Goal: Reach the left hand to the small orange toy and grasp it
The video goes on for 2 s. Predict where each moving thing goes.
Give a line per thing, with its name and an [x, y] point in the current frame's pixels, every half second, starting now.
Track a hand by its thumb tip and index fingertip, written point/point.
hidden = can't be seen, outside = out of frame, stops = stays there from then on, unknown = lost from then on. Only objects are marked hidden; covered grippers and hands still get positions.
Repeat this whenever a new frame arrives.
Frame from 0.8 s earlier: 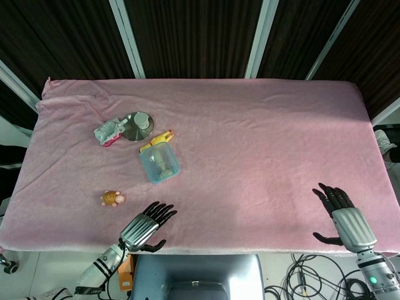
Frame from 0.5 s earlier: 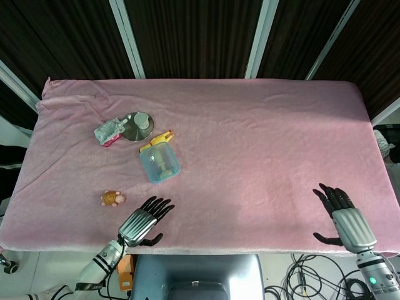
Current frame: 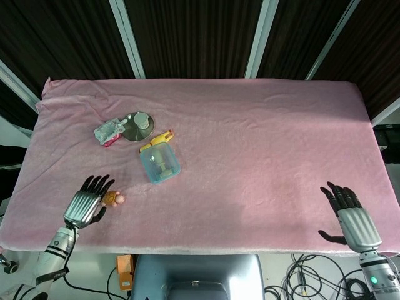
left hand: [104, 208]/[114, 181] [106, 210]/[114, 194] [107, 205]/[112, 196] [111, 203]/[116, 194] [105, 218]/[110, 186]
right hand: [319, 232]/[321, 188] [321, 229]/[324, 186] [318, 231]/[321, 187] [317, 231]/[319, 187] [313, 232]/[313, 189]

